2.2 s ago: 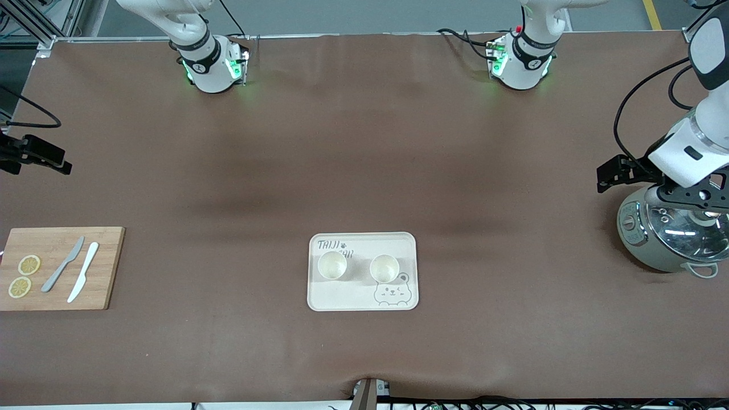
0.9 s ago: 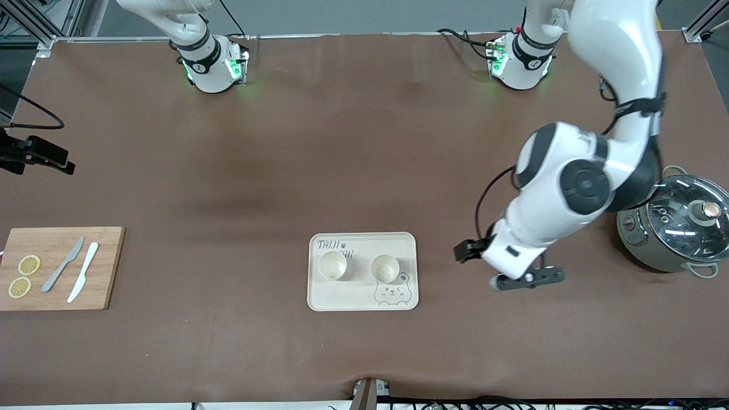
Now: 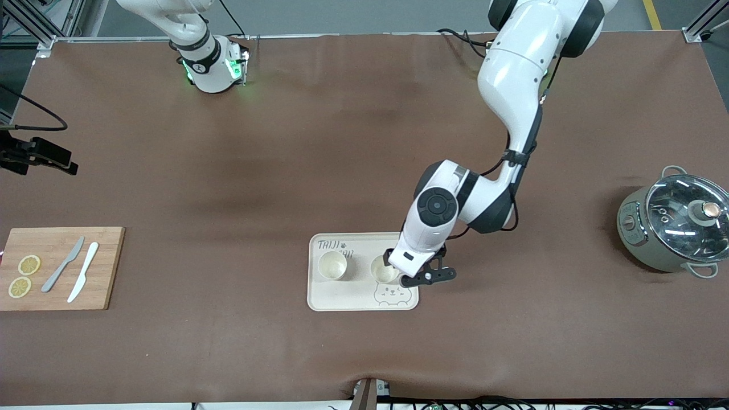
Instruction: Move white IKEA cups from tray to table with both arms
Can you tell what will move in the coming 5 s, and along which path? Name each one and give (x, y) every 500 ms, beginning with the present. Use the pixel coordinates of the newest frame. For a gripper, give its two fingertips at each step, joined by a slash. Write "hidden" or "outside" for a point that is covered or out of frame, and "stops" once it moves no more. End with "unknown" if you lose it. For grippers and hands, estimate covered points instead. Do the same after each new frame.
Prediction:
white cup: (385, 269) (385, 269) (385, 269) (386, 268) (412, 255) (471, 224) (530, 193) (589, 182) (575, 204) (554, 222) (545, 230)
robot's left gripper: (394, 265)/(426, 259) (389, 266)/(420, 261) (386, 269)/(417, 264) (395, 269)/(406, 266) (400, 268)/(401, 268) (442, 244)/(443, 243) (542, 197)/(544, 197) (615, 186)/(617, 187) (587, 211)/(589, 212) (559, 229)/(561, 229) (554, 235)/(555, 236)
robot's right gripper: (29, 171)/(75, 171) (30, 171)/(76, 171) (31, 171)/(77, 171) (34, 171)/(79, 171) (66, 183)/(110, 185) (205, 201)/(243, 210) (273, 219)/(308, 228) (297, 236)/(328, 244) (301, 248)/(331, 256) (304, 253)/(332, 261) (308, 257)/(334, 264)

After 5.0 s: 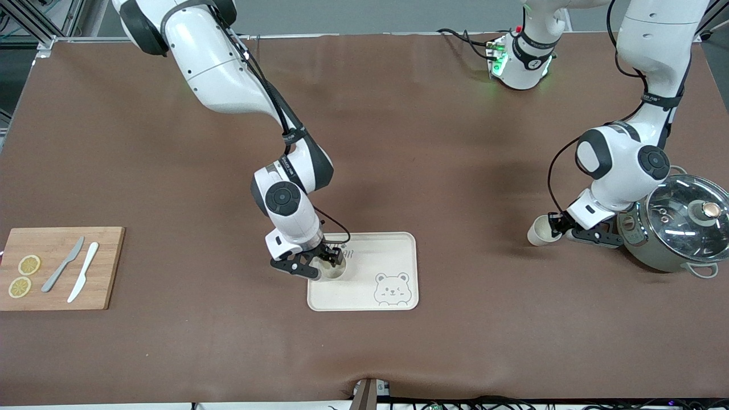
white cup: (333, 265) (331, 264) (301, 257) (270, 250) (239, 243) (195, 251) (151, 259) (158, 264) (166, 268) (172, 271) (173, 271)
robot's left gripper: (553, 235)/(555, 236) (543, 235)/(567, 240) (563, 235)/(595, 240) (528, 259)/(565, 258) (567, 222)/(612, 220) (656, 149)/(707, 151) (631, 149)/(680, 153) (631, 157)/(681, 161) (622, 175)/(670, 179) (626, 176)/(677, 182) (618, 176)/(669, 183)
robot's right gripper: (309, 257)/(334, 264) (322, 263)/(325, 264) (323, 263)/(324, 264) (315, 258)/(316, 259) (232, 243)/(233, 243) (146, 249)/(147, 249) (139, 261)/(141, 261) (152, 275)/(153, 274) (158, 275)/(159, 275) (163, 276)/(164, 275) (165, 277)/(167, 277)

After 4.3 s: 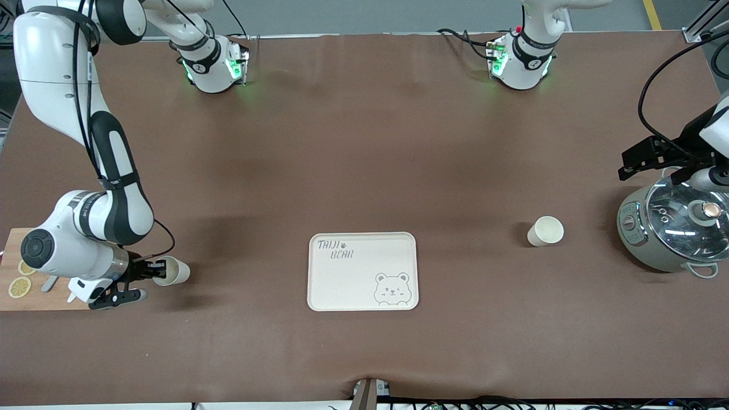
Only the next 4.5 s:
robot's right gripper: (162, 275)/(163, 275) (165, 277)/(166, 277) (159, 280)/(173, 277) (144, 284)/(174, 277) (115, 274)/(147, 265) (82, 243)/(119, 236) (21, 179)/(68, 175) outside/(13, 126) (21, 140)/(72, 142) outside/(50, 145)

